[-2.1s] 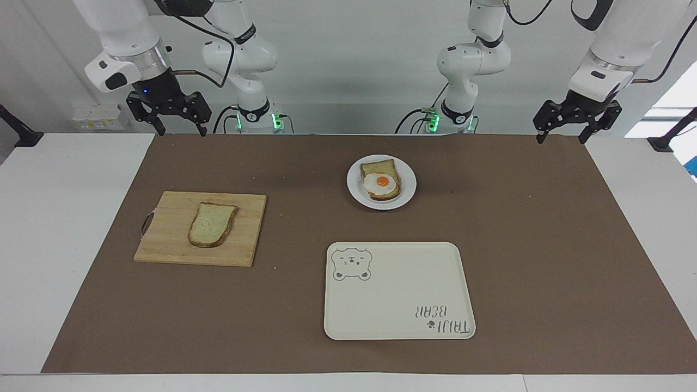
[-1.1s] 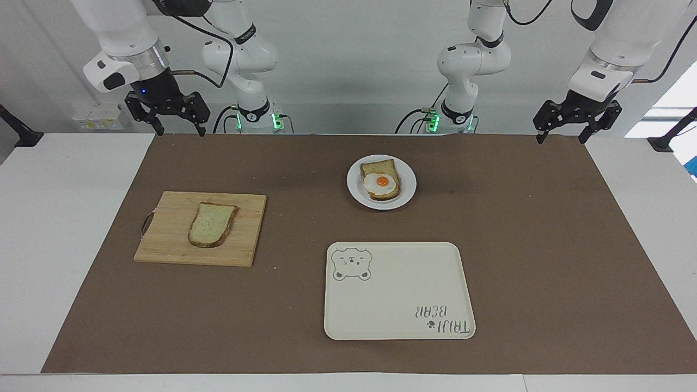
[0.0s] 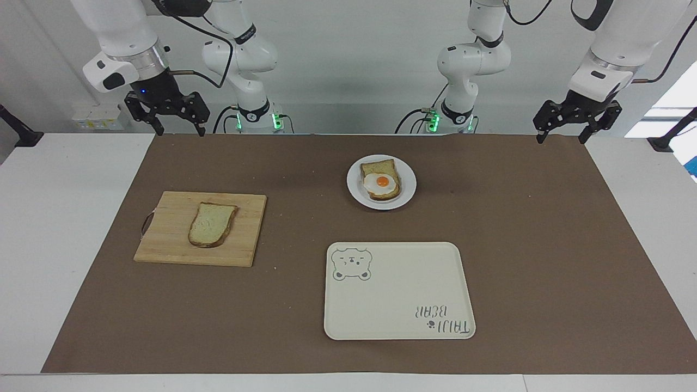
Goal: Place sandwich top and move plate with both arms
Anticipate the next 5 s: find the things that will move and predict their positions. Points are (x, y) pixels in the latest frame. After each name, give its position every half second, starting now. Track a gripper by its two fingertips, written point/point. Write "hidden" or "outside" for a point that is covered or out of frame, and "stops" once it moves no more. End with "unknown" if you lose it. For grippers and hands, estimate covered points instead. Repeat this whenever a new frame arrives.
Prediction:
robot's right gripper: (162, 132)/(201, 133) (162, 132)/(201, 133) (162, 132)/(201, 133) (162, 132)/(201, 133) (163, 133)/(201, 134) (163, 133)/(201, 134) (157, 133)/(195, 135) (148, 146)/(185, 146) (158, 172)/(192, 170) (161, 204)/(192, 201) (173, 229)/(201, 223)

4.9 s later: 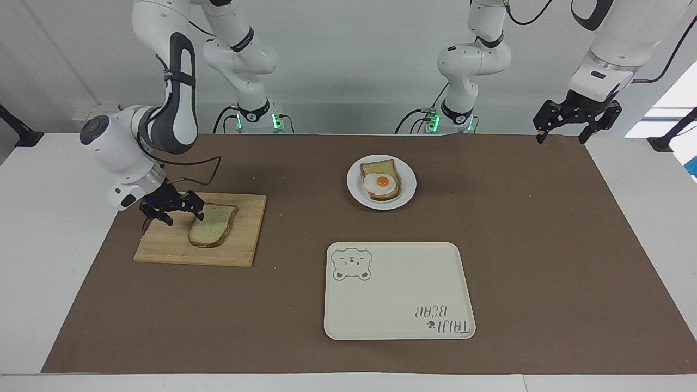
plain bread slice: (212, 224) (212, 224) (212, 224) (212, 224) (213, 225) (213, 225) (213, 218) (221, 200) (248, 187) (287, 178) (331, 168)
robot's right gripper: (172, 223)/(201, 218) (176, 232)/(204, 226) (180, 235)/(208, 229) (184, 236)/(207, 231) (194, 235)/(199, 234) (195, 235)/(198, 234) (195, 230)/(198, 229) (197, 211)/(200, 210) (230, 196)/(233, 195) (282, 185)/(285, 184) (313, 178)/(316, 177)

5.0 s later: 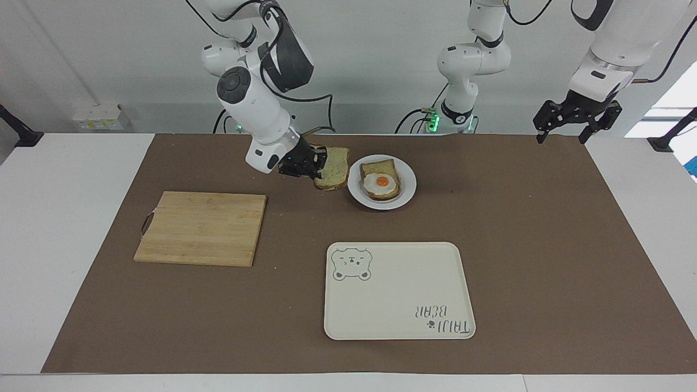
plain bread slice: (331, 168) (348, 167) (376, 173) (389, 179) (386, 180) stops
robot's left gripper: (542, 141)/(581, 141) (542, 141)/(581, 141) (542, 141)/(581, 141) (542, 141)/(581, 141) (542, 141)/(581, 141) (542, 141)/(581, 141) (534, 140)/(573, 141) (510, 141)/(545, 145) (475, 160)/(503, 168) (443, 168)/(466, 180) (407, 176)/(427, 187)
robot's right gripper: (312, 178)/(316, 177) (353, 178)/(357, 177) (377, 187)/(380, 186) (375, 190)/(378, 189) (372, 191)/(375, 190) (359, 198)/(381, 191) (318, 204)/(348, 195) (277, 197)/(311, 191) (229, 174)/(266, 172) (193, 149)/(230, 150) (167, 135)/(206, 135)

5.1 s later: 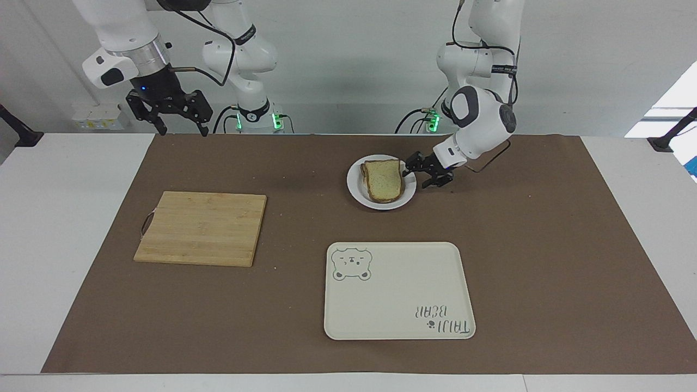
plain bread slice: (382, 181) (382, 181) (381, 180) (380, 179) (378, 174) (381, 175) (393, 185) (399, 196) (406, 219) (412, 251) (402, 273)
white round plate: (381, 182) (381, 182) (379, 182) (378, 181) (377, 180) (379, 182) (392, 191) (399, 203) (405, 226) (412, 257) (403, 279)
toast with fried egg: (380, 180) (380, 180) (379, 180) (378, 180) (377, 178) (380, 179) (392, 189) (398, 201) (405, 223) (411, 253) (401, 275)
robot's left gripper: (405, 176)/(423, 187) (405, 177)/(418, 184) (404, 177)/(411, 182) (398, 179)/(406, 184) (398, 182)/(400, 183) (405, 188)/(407, 189) (417, 191)/(419, 192) (425, 204)/(427, 205) (435, 225)/(436, 226) (440, 250)/(441, 251) (427, 273)/(428, 274)

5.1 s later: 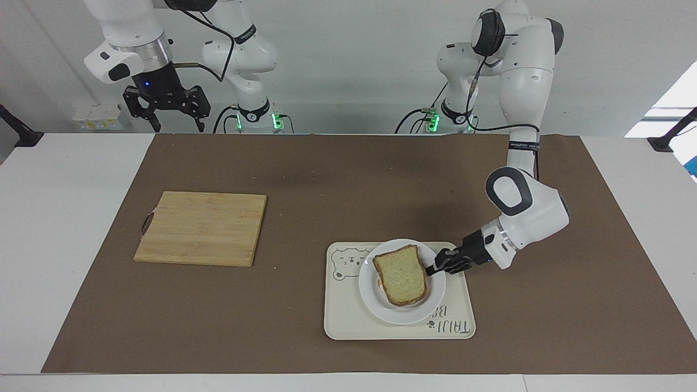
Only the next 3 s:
robot's left gripper: (425, 274)/(427, 274) (427, 276)/(442, 280) (455, 264)/(476, 270) (502, 239)/(531, 243) (534, 197)/(570, 196) (539, 153)/(578, 153) (540, 150)/(578, 150)

